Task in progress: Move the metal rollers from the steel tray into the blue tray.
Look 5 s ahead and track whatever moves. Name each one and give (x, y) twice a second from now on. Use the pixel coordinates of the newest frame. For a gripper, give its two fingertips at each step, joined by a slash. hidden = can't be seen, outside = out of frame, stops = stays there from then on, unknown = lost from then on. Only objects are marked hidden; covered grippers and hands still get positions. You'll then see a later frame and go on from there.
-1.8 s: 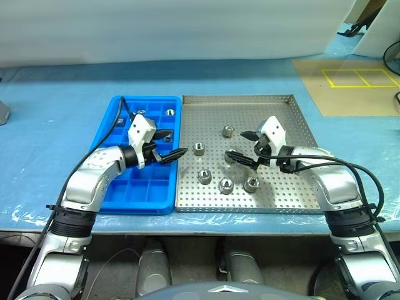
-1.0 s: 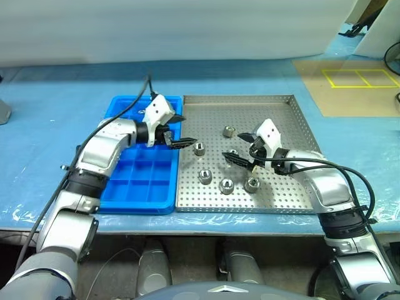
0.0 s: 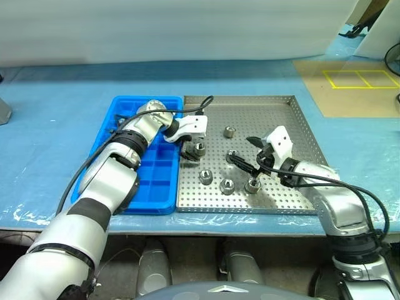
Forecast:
metal roller: (199, 149) (197, 149) (196, 149) (194, 149) (188, 129) (136, 135) (112, 143) (112, 137) (126, 139) hidden (121, 147)
metal roller: (206, 177) (203, 177) (201, 177) (201, 177) (199, 177) (207, 178) (221, 178) (222, 179) (219, 178) (218, 178) (213, 177)
metal roller: (227, 186) (224, 186) (223, 185) (222, 185) (220, 185) (229, 188) (242, 190) (244, 192) (241, 190) (240, 190) (235, 188)
metal roller: (252, 185) (249, 184) (248, 183) (248, 183) (245, 182) (254, 187) hidden (267, 193) (265, 192) (264, 192) (261, 189)
metal roller: (232, 156) (229, 156) (227, 155) (226, 155) (224, 155) (234, 158) hidden hidden (247, 161) (246, 161) (242, 159)
metal roller: (229, 132) (226, 131) (224, 131) (223, 131) (220, 131) hidden hidden hidden hidden hidden (238, 134)
left gripper: (200, 160)/(204, 141) (201, 163)/(203, 146) (201, 161)/(201, 146) (200, 158)/(201, 146) (198, 135)/(198, 122) (150, 138)/(143, 126) (127, 143)/(115, 134) (125, 134)/(114, 128) (138, 136)/(126, 131) (156, 133)/(138, 127) (189, 134)/(178, 119)
right gripper: (229, 157)/(246, 138) (232, 161)/(249, 142) (233, 160)/(252, 143) (233, 159)/(252, 142) (218, 146)/(235, 125) (172, 148)/(178, 121) (154, 160)/(155, 130) (159, 162)/(161, 134) (162, 162)/(167, 134) (168, 161)/(172, 134) (213, 142)/(224, 119)

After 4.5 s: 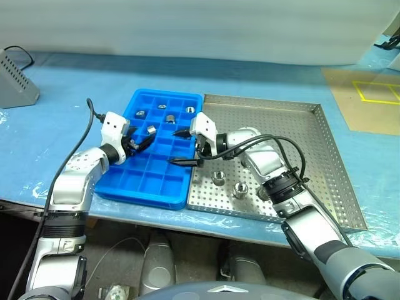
metal roller: hidden (121, 147) (112, 152) (104, 156) (104, 156) hidden hidden (129, 143) stops
metal roller: (218, 178) (213, 177) (207, 176) (201, 176) (200, 175) (198, 154) (152, 145) (112, 166) (104, 173) (111, 177) (114, 178)
metal roller: (240, 190) (235, 188) (228, 186) (222, 184) (222, 184) (220, 184) (228, 187) (239, 189) (242, 190) stops
metal roller: (264, 192) (261, 189) (253, 185) (247, 182) (247, 182) (245, 181) (254, 186) (263, 190) (266, 192) stops
metal roller: (246, 161) (242, 159) (234, 156) (226, 154) (226, 154) (224, 154) (232, 157) hidden hidden hidden (250, 161)
metal roller: hidden (238, 134) (230, 132) (223, 131) (222, 131) (220, 130) (231, 132) hidden hidden hidden hidden
left gripper: (156, 133)/(138, 127) (189, 134)/(178, 119) (198, 161)/(197, 142) (201, 187)/(209, 166) (203, 184)/(206, 169) (204, 163)/(207, 150) (161, 152)/(156, 138) (125, 170)/(116, 158) (119, 174)/(107, 165) (118, 174)/(102, 164) (141, 153)/(127, 140)
right gripper: (168, 161)/(172, 134) (213, 142)/(224, 119) (232, 145)/(248, 124) (241, 151)/(261, 133) (240, 151)/(260, 133) (224, 154)/(240, 133) (189, 159)/(194, 133) (166, 171)/(165, 142) (164, 174)/(162, 144) (167, 172)/(164, 143) (182, 163)/(183, 136)

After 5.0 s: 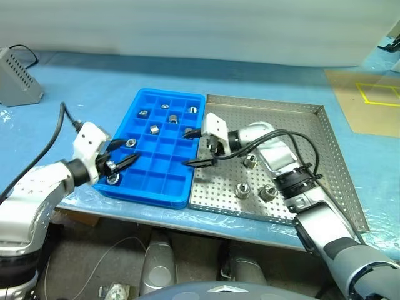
metal roller: (131, 142) hidden (101, 158) (101, 158) (101, 158) (104, 157) hidden (101, 159) (115, 151) stops
metal roller: (114, 178) hidden (89, 195) (90, 195) (91, 194) (94, 193) hidden (91, 197) (104, 184) stops
metal roller: (242, 191) (228, 186) (221, 183) (218, 182) (220, 182) (224, 181) (196, 150) (154, 118) (126, 143) (123, 158) (122, 162)
metal roller: (268, 193) (253, 185) (245, 181) (244, 180) (245, 180) (248, 180) (247, 180) (246, 181) (256, 183) stops
metal roller: (250, 161) (233, 156) (224, 153) (223, 153) (224, 154) (227, 153) (226, 153) (226, 152) (237, 155) stops
metal roller: hidden (227, 131) (220, 130) (219, 130) (220, 130) (223, 130) (222, 129) (222, 129) (234, 130) stops
left gripper: (141, 153)/(127, 140) (200, 154)/(194, 138) (219, 178)/(220, 162) (229, 189)/(230, 172) (222, 190)/(224, 175) (227, 190)/(229, 177) (204, 157)/(200, 145) (163, 122)/(152, 112) (138, 146)/(125, 137) (134, 160)/(121, 153) (133, 163)/(118, 156)
right gripper: (182, 163)/(183, 136) (230, 152)/(242, 129) (244, 158)/(261, 138) (240, 181)/(256, 158) (238, 182)/(254, 160) (239, 182)/(254, 159) (222, 166)/(234, 142) (198, 151)/(206, 126) (183, 157)/(188, 130) (179, 159)/(182, 132) (179, 159)/(181, 132)

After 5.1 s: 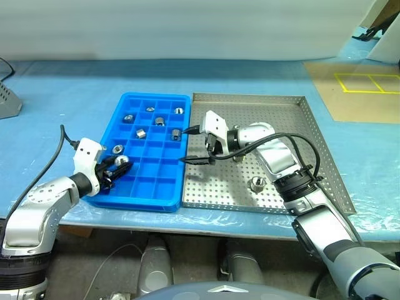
metal roller: (106, 183) (106, 183) hidden hidden hidden hidden (94, 191) (103, 184) stops
metal roller: (122, 162) (129, 166) (125, 172) (123, 174) (123, 174) (123, 174) (121, 174) (130, 169) stops
metal roller: (257, 184) (257, 184) (251, 182) (249, 181) (249, 180) (250, 179) (231, 154) (171, 131) (172, 155) (164, 150) (157, 139)
metal roller: (238, 156) (238, 156) (232, 154) (229, 153) (229, 153) (229, 152) (227, 152) (235, 155) hidden hidden hidden
metal roller: (236, 131) (236, 131) (229, 129) (227, 129) (226, 129) (226, 129) (224, 128) hidden (236, 130) stops
left gripper: (132, 163)/(118, 156) (156, 143)/(142, 132) (186, 155)/(177, 139) (195, 164)/(188, 147) (197, 166)/(190, 149) (196, 166)/(189, 148) (174, 147)/(166, 131) (134, 131)/(120, 119) (131, 138)/(116, 126) (133, 136)/(118, 124) (134, 135)/(120, 123)
right gripper: (179, 159)/(181, 132) (199, 152)/(205, 127) (218, 159)/(228, 135) (236, 171)/(246, 147) (234, 186)/(244, 163) (238, 184)/(243, 170) (221, 161)/(225, 148) (161, 139)/(164, 125) (164, 165)/(164, 150) (157, 158)/(158, 144) (159, 149)/(162, 132)

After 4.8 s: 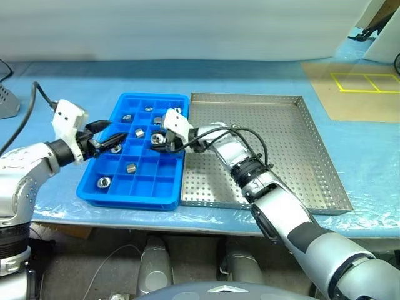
metal roller: (131, 168) (131, 168) (131, 169) (128, 170) (123, 172) (122, 173) (125, 171) (133, 167) stops
metal roller: (157, 139) hidden hidden hidden hidden hidden hidden hidden (159, 148) stops
metal roller: hidden hidden hidden (233, 155) (230, 152) (226, 148) (191, 145) (159, 150) (169, 161) (166, 163) (169, 168)
metal roller: (235, 130) hidden hidden hidden (227, 129) (226, 129) (230, 129) (239, 131) (241, 131) (241, 131) hidden
left gripper: (127, 133)/(112, 122) (144, 138)/(131, 125) (160, 142)/(149, 128) (179, 146)/(170, 131) (191, 148)/(182, 133) (185, 145)/(175, 131) (159, 139)/(146, 126) (131, 140)/(116, 128) (137, 144)/(122, 133) (144, 141)/(129, 129) (159, 139)/(146, 127)
right gripper: (150, 148)/(152, 133) (174, 150)/(177, 132) (197, 151)/(202, 132) (215, 151)/(223, 133) (222, 152)/(232, 138) (216, 153)/(224, 141) (182, 152)/(187, 138) (151, 160)/(152, 144) (164, 171)/(163, 155) (164, 168)/(166, 151) (184, 145)/(190, 127)

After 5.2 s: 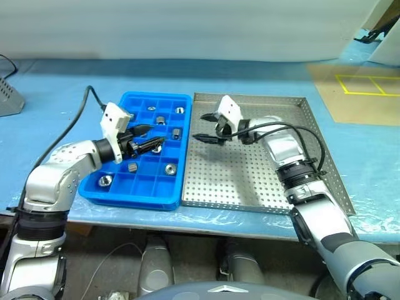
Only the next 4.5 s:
metal roller: hidden hidden hidden hidden (113, 150) (124, 145) (132, 142) (132, 142) (124, 145) hidden
metal roller: (105, 181) hidden hidden (97, 186) (99, 184) (110, 177) (118, 173) (118, 174) (111, 177) hidden
metal roller: (132, 167) (123, 171) (122, 171) (123, 171) (126, 170) (137, 165) (144, 162) (144, 163) (138, 164) (126, 170)
metal roller: (156, 149) (147, 152) hidden hidden (151, 149) hidden hidden hidden (161, 147) (150, 151)
metal roller: (171, 169) (162, 171) (161, 171) (162, 170) (165, 170) hidden (184, 172) hidden (175, 168) (165, 170)
metal roller: hidden (226, 129) (224, 129) (224, 128) (181, 140) (146, 173) (142, 176) (156, 181) (149, 186) (140, 190)
left gripper: (166, 138)/(153, 126) (186, 135)/(174, 123) (191, 137)/(179, 125) (188, 139)/(177, 127) (156, 150)/(145, 136) (129, 172)/(115, 157) (129, 173)/(114, 159) (135, 162)/(122, 148) (145, 142)/(133, 127) (173, 134)/(161, 123)
right gripper: (193, 136)/(200, 117) (213, 131)/(225, 119) (216, 133)/(226, 124) (218, 132)/(227, 124) (178, 148)/(182, 134) (144, 182)/(147, 165) (141, 186)/(144, 168) (149, 182)/(146, 163) (169, 150)/(172, 131) (218, 137)/(231, 126)

